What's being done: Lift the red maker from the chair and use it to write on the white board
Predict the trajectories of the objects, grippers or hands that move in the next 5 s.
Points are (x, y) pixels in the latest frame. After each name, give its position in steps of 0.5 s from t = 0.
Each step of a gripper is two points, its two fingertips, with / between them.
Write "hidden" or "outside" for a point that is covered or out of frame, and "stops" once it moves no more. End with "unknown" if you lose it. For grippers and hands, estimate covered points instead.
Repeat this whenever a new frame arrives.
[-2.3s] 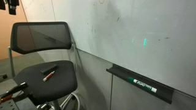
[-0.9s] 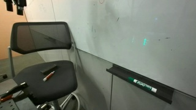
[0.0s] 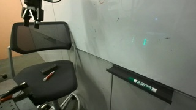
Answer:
gripper: (37, 29)/(27, 27) (36, 36)/(26, 35) (35, 36)/(26, 35) (37, 41)/(27, 39) (43, 54)/(32, 51) (51, 64)/(40, 60) (60, 69)/(48, 67) (59, 73)/(47, 71) (58, 74)/(46, 72) (53, 76)/(42, 73) (52, 77)/(41, 73)

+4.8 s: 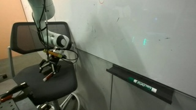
red marker: (49, 76) (49, 76) (49, 76) (49, 76) (49, 77) (50, 75) (51, 71) (54, 68) (58, 64) (62, 59) (66, 53)
gripper: (51, 77)/(41, 73) (52, 77)/(41, 74) (52, 78)/(42, 75) (52, 79)/(45, 77) (51, 79)/(48, 78) (51, 77)/(49, 77) (51, 73)/(49, 73) (55, 69)/(53, 69) (59, 65)/(57, 64) (64, 60)/(62, 59) (67, 53)/(66, 53)

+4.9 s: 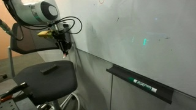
red marker: (66, 54) (68, 46) (72, 36) (78, 29) (83, 26) (84, 26) (84, 27) (83, 27) (83, 27) (79, 27) (74, 25)
gripper: (67, 55)/(65, 54) (69, 47)/(67, 47) (72, 37)/(70, 37) (79, 28)/(77, 28) (85, 27)/(84, 28) (85, 27)/(83, 28) (84, 29)/(83, 30) (85, 31)/(84, 32) (84, 28)/(83, 29) (81, 27)/(80, 29) (75, 25)/(74, 27)

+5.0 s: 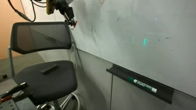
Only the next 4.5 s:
red marker: (74, 25) (68, 37) (69, 52) (64, 64) (55, 70) (52, 73) (54, 74) stops
gripper: (75, 25)/(74, 27) (69, 37)/(68, 39) (72, 52)/(70, 53) (66, 65)/(64, 65) (54, 72)/(52, 71) (54, 75)/(52, 74) (56, 75)/(52, 74) stops

